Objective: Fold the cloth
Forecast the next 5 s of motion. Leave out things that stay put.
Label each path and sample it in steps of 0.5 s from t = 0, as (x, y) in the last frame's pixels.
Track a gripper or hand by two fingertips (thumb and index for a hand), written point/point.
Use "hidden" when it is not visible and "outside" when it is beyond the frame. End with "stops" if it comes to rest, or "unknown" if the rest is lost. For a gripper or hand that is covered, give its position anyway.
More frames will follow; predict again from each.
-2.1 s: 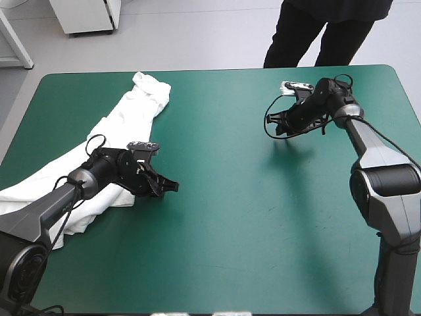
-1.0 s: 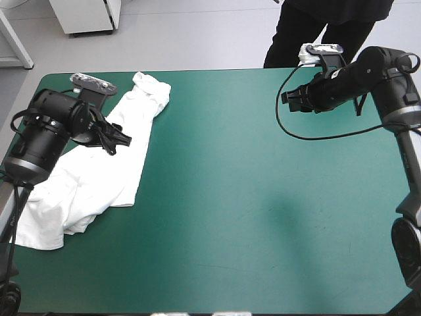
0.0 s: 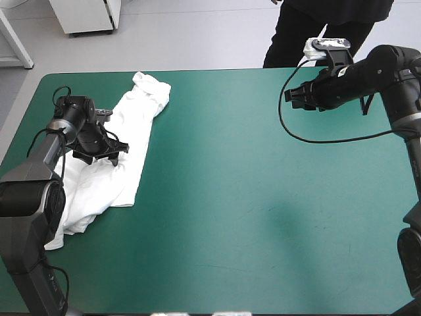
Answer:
white shirt: (95, 169) (105, 168) (146, 172) (191, 190) (228, 213) stops
left gripper: (89, 164)/(115, 165) (130, 165)/(139, 167) (187, 186)/(189, 188) (229, 212)/(232, 214) (257, 230)/(260, 234) (234, 192)/(245, 206) (161, 148)/(177, 159) (117, 165)/(141, 171) (113, 176)/(139, 181) (125, 183)/(141, 187) (139, 186)/(142, 187)
human hand: (282, 1)/(276, 5) (282, 1)/(277, 6) (282, 1)/(277, 6) (282, 1)/(277, 6) (281, 1)/(277, 6) (281, 1)/(278, 5) (282, 2)/(279, 7) (282, 4)/(278, 9) (275, 6)/(271, 11) (267, 5)/(264, 10) (268, 3)/(264, 8)

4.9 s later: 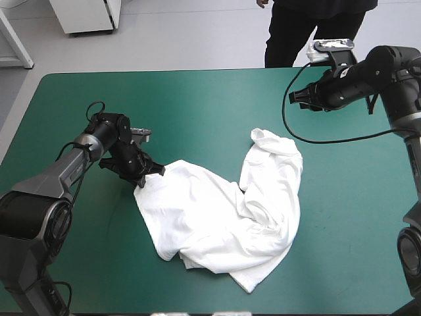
white shirt: (228, 213) (228, 213) (228, 213) (228, 213) (226, 206) (219, 178) (215, 124) (213, 124) (207, 155) (216, 169) (217, 174)
left gripper: (139, 186)/(142, 187) (139, 186)/(142, 187) (139, 186)/(142, 187) (139, 186)/(142, 187) (133, 156)/(137, 157) (115, 106)/(119, 107) (62, 38)/(67, 40) (16, 0)/(21, 2) (59, 34)/(64, 35) (121, 81)/(125, 84) (135, 99)/(139, 101)
right gripper: (301, 108)/(318, 108) (296, 125)/(317, 123) (287, 138)/(308, 138) (287, 148)/(295, 148) (297, 133)/(300, 132) (315, 103)/(320, 102) (361, 60)/(366, 56) (395, 30)/(400, 25) (364, 54)/(369, 50) (329, 90)/(334, 87) (319, 104)/(323, 103)
human hand: (267, 3)/(264, 8) (273, 3)/(270, 8) (281, 3)/(277, 8) (286, 4)/(282, 9) (287, 5)/(283, 9) (286, 5)/(282, 10) (284, 6)/(281, 11) stops

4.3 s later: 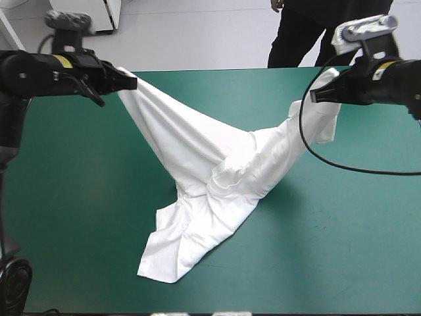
white shirt: (216, 166) (217, 172) (218, 178) (218, 183) stops
left gripper: (114, 73)/(119, 76) (128, 91)/(133, 93) (142, 109)/(146, 111) (153, 126)/(159, 127) (136, 121)/(153, 124) (134, 118)/(151, 123) (139, 122)/(157, 126) (136, 127)/(153, 130) (147, 130)/(151, 131) stops
right gripper: (334, 83)/(339, 80) (324, 97)/(328, 96) (313, 112)/(318, 111) (303, 123)/(309, 124) (301, 116)/(320, 115) (300, 107)/(320, 106) (300, 103)/(319, 103) (300, 103)/(319, 103) (299, 109)/(318, 108) (297, 136)/(318, 132) (296, 163)/(317, 156)

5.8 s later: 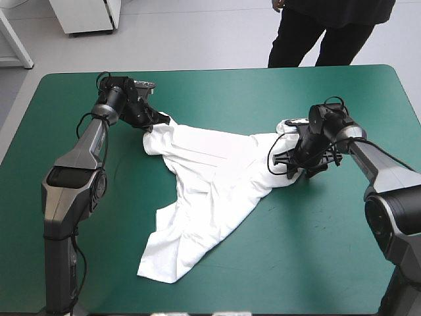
white shirt: (218, 183) (218, 183) (219, 175) (231, 121) (222, 86) (245, 136) (251, 150) (253, 156) (254, 161) stops
left gripper: (147, 130)/(151, 131) (147, 130)/(151, 131) (135, 102)/(139, 103) (85, 48)/(90, 51) (12, 19)/(18, 23) (78, 81)/(83, 84) (109, 106)/(114, 109) (131, 122)/(135, 124) (149, 136)/(153, 137) (142, 133)/(151, 134) (135, 130)/(148, 132)
right gripper: (289, 178)/(308, 177) (293, 178)/(297, 176) (302, 151)/(305, 150) (325, 73)/(329, 70) (365, 13)/(369, 7) (338, 72)/(343, 68) (322, 96)/(327, 94) (310, 111)/(314, 109) (298, 123)/(303, 122) (297, 115)/(307, 115) (295, 107)/(311, 107)

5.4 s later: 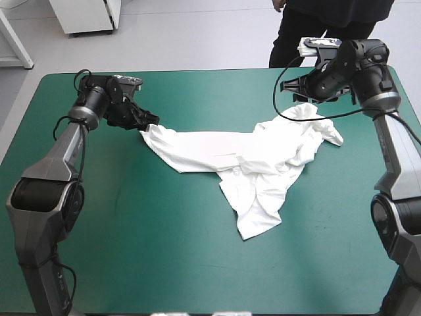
white shirt: (254, 161) (254, 161) (254, 161) (254, 161) (254, 161) (254, 161) (255, 161) (255, 160) (238, 142) (195, 119) (198, 110)
left gripper: (129, 128)/(146, 130) (134, 130)/(147, 132) (140, 132)/(147, 134) (145, 134)/(148, 135) (145, 134)/(149, 134) (146, 133)/(149, 134) (147, 133)/(150, 133) (148, 131)/(151, 132) (132, 93)/(136, 94) (81, 18)/(86, 20) (25, 6)/(27, 6)
right gripper: (294, 101)/(314, 101) (297, 115)/(317, 116) (299, 130)/(320, 130) (299, 149)/(320, 148) (275, 212)/(297, 203) (268, 224)/(289, 215) (271, 223)/(283, 218) (274, 221)/(278, 220) (282, 157)/(287, 154) (319, 58)/(325, 55) (378, 18)/(384, 17)

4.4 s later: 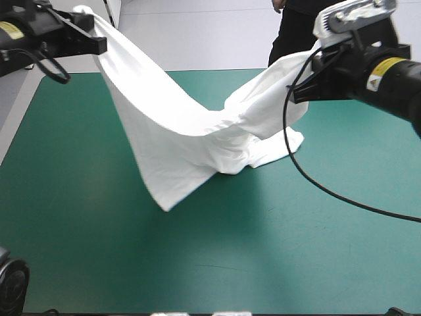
white shirt: (195, 120) (198, 111) (200, 119) (201, 151) (202, 183) (203, 189) stops
left gripper: (87, 19)/(92, 22) (31, 7)/(33, 8) (21, 14)/(22, 14) (71, 46)/(73, 47) (120, 78)/(124, 79) (141, 105)/(145, 106) (130, 107)/(148, 109) (106, 100)/(123, 101) (85, 106)/(101, 108) (77, 178)/(98, 181) (74, 219)/(101, 220)
right gripper: (313, 63)/(318, 59) (372, 23)/(378, 21) (383, 15)/(389, 15) (333, 48)/(338, 48) (284, 82)/(288, 81) (281, 111)/(285, 110) (277, 114)/(295, 114) (290, 126)/(307, 126) (303, 140)/(320, 141) (318, 168)/(334, 166) (324, 180)/(340, 176)

